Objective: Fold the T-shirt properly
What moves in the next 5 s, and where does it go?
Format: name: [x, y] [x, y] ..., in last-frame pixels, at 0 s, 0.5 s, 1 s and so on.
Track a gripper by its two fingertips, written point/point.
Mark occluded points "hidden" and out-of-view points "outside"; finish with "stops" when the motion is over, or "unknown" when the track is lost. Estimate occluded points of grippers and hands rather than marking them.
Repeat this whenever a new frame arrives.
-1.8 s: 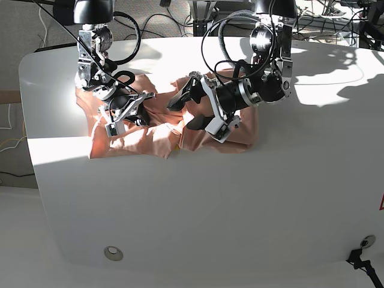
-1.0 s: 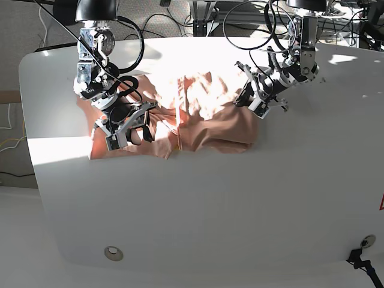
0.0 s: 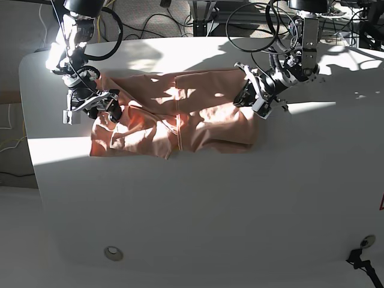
peach T-shirt: [175, 114] [184, 114] [203, 115] [220, 115] [221, 115] [221, 115] [223, 114] [225, 113] [225, 111] [222, 107] [219, 100]
robot's left gripper: [238, 107]/[238, 107] [238, 108]/[238, 108] [238, 108]/[238, 108] [238, 109]/[238, 109] [267, 126]/[267, 126] [310, 154]/[310, 154] [308, 147]/[308, 147] [310, 151]/[310, 151] [257, 119]/[257, 119] [266, 130]/[266, 130] [269, 154]/[269, 154]
robot's right gripper: [118, 124]/[100, 121] [127, 126]/[126, 126] [202, 124]/[200, 125] [237, 121]/[235, 122] [248, 126]/[230, 136] [180, 143]/[167, 149] [200, 111]/[199, 111] [245, 134]/[244, 135] [207, 154]/[207, 155] [187, 138]/[186, 138] [188, 142]/[187, 142]

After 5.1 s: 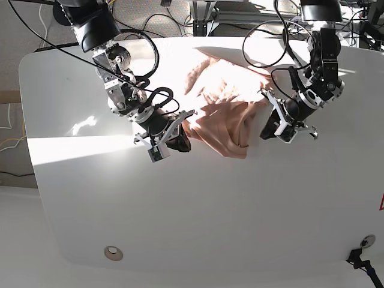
peach T-shirt: [219, 99] [218, 100] [214, 112] [213, 109] [215, 109] [217, 115] [216, 118] [211, 117] stops
robot's left gripper: [263, 136]/[263, 136] [231, 95]/[231, 95] [242, 138]/[242, 138] [255, 162]/[255, 162] [232, 103]/[232, 103] [237, 135]/[237, 135] [243, 128]/[243, 128] [237, 115]/[237, 115] [277, 158]/[277, 158] [299, 132]/[299, 132] [300, 59]/[300, 59]
robot's right gripper: [188, 151]/[187, 152] [201, 143]/[200, 143] [183, 127]/[183, 127] [181, 131]/[181, 131] [194, 141]/[193, 141] [189, 129]/[189, 129] [181, 140]/[181, 140] [177, 146]/[176, 146] [153, 172]/[152, 172] [115, 116]/[115, 116] [118, 45]/[118, 45]

